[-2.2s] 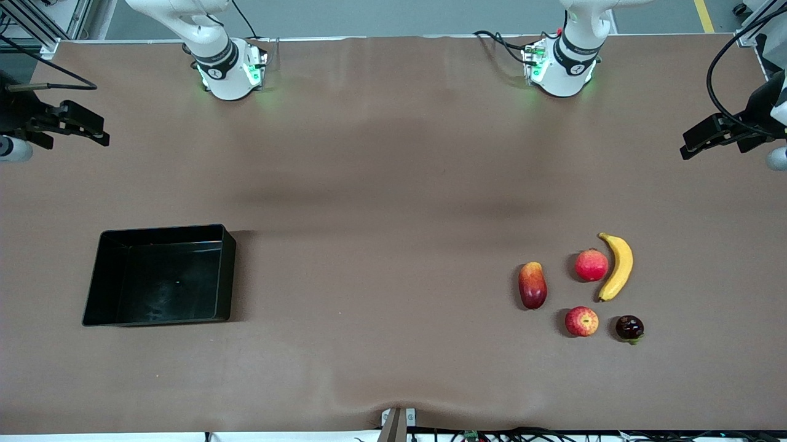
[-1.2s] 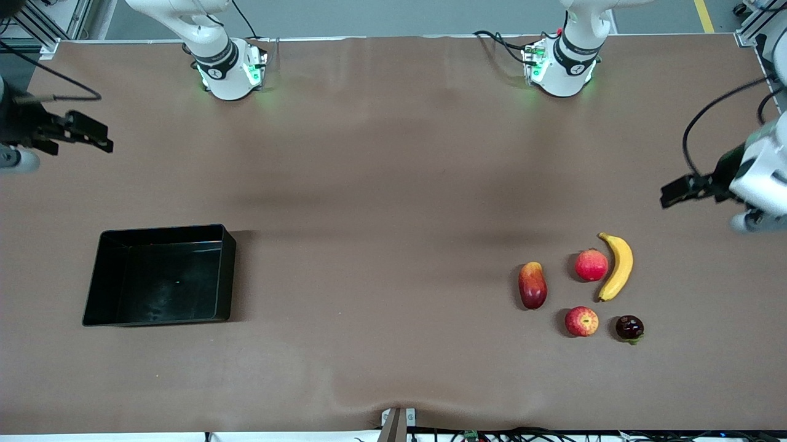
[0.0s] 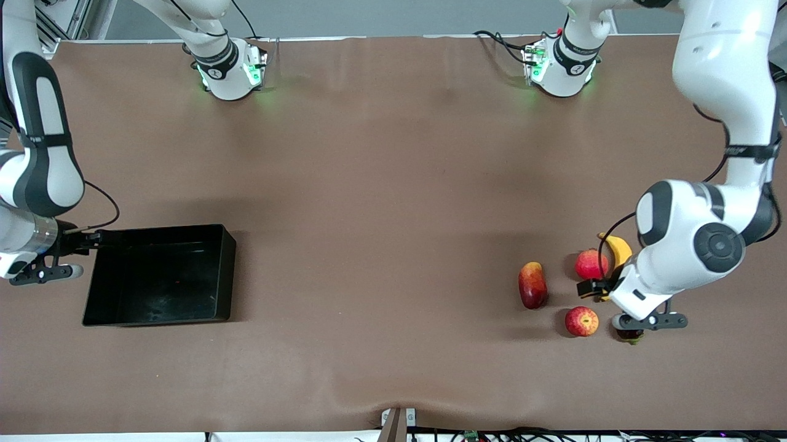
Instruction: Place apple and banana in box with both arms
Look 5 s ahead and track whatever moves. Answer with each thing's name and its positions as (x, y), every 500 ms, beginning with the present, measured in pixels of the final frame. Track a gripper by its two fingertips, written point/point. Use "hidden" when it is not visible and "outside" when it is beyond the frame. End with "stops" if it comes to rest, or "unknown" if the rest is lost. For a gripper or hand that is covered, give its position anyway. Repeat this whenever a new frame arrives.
black box: (160, 275) (160, 275) (160, 275) (160, 275) (163, 273) (165, 246) (207, 238) (299, 237) (354, 237) (402, 238) (438, 238)
red-yellow apple: (582, 322) (582, 322) (582, 322) (582, 322) (582, 322) (582, 322) (582, 322) (582, 322) (577, 319) (571, 315) (549, 303)
robot's left gripper: (583, 295)/(620, 294) (574, 311)/(611, 310) (572, 318)/(609, 319) (572, 321)/(609, 323) (571, 324)/(608, 326) (568, 324)/(604, 325) (567, 324)/(602, 325) (566, 325)/(601, 326) (569, 327)/(596, 329) (568, 328)/(595, 330) (546, 307)/(576, 309)
robot's right gripper: (88, 250)/(123, 244) (88, 266)/(123, 258) (78, 273)/(113, 262) (90, 276)/(120, 266) (107, 272)/(111, 270) (101, 260)/(102, 259) (134, 250)/(136, 250) (228, 240)/(230, 240) (321, 232)/(323, 232) (369, 229)/(371, 229) (373, 231)/(385, 232)

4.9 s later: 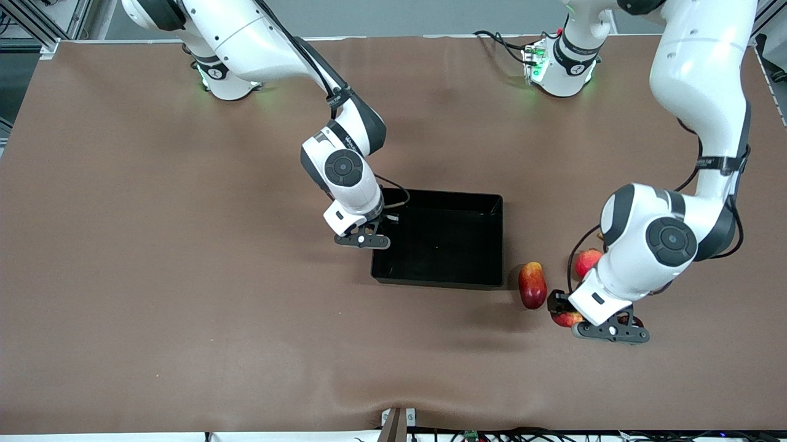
red-yellow apple: (567, 312) (495, 277) hidden hidden hidden hidden hidden (408, 231) stops
robot's left gripper: (553, 314)/(583, 317) (484, 282)/(512, 279) (436, 257)/(463, 251) (408, 238)/(433, 231) (395, 236)/(419, 229) (397, 238)/(420, 231) (391, 241)/(422, 232) (453, 270)/(492, 262) (563, 280)/(605, 283) (598, 276)/(637, 283) (622, 273)/(658, 284)
robot's right gripper: (376, 230)/(382, 230) (362, 234)/(392, 236) (321, 237)/(357, 241) (228, 226)/(267, 222) (150, 211)/(190, 202) (98, 183)/(143, 176) (58, 147)/(111, 140) (53, 149)/(106, 143) (59, 162)/(110, 157) (63, 168)/(114, 163) (64, 159)/(114, 153)

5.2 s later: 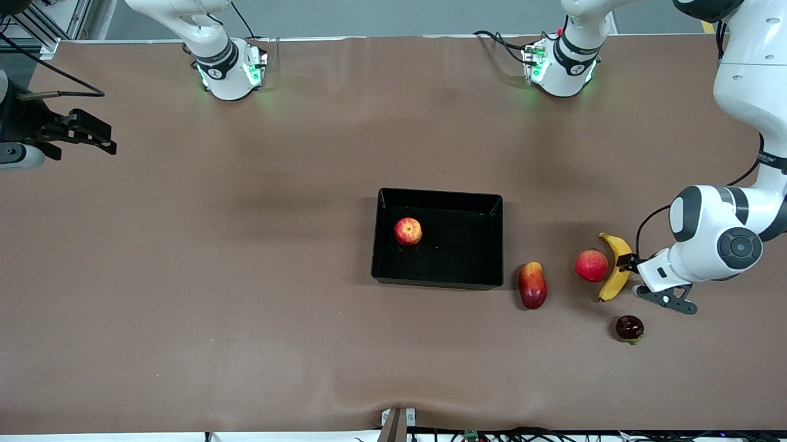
yellow banana: (619, 265) (618, 265) (622, 269) (594, 267) (538, 259) (481, 250) (462, 248) (459, 247) stops
robot's left gripper: (622, 269)/(656, 282) (608, 265)/(639, 275) (613, 269)/(626, 273) (631, 274)/(646, 279) (552, 253)/(568, 254) (464, 244)/(479, 242) (459, 247)/(473, 245) (460, 246)/(474, 244) (452, 239)/(465, 237) (453, 241)/(469, 239) (460, 258)/(496, 251)

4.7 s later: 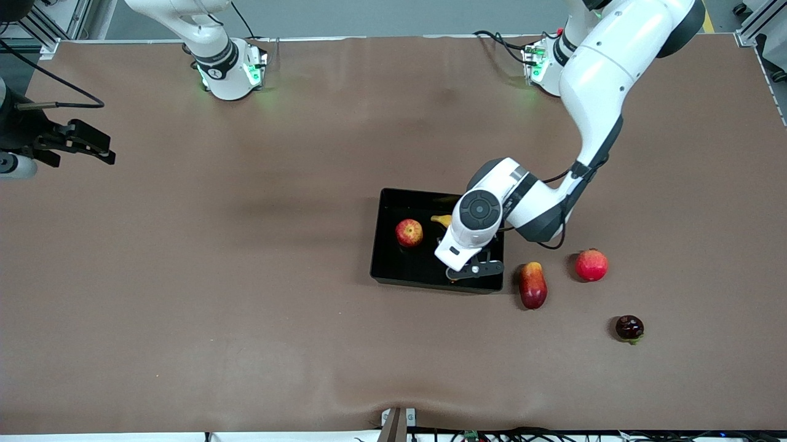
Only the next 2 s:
robot's left gripper: (449, 249)/(476, 246) (492, 264)/(531, 254) (558, 254)/(603, 241) (607, 243)/(653, 234) (632, 192)/(683, 187)

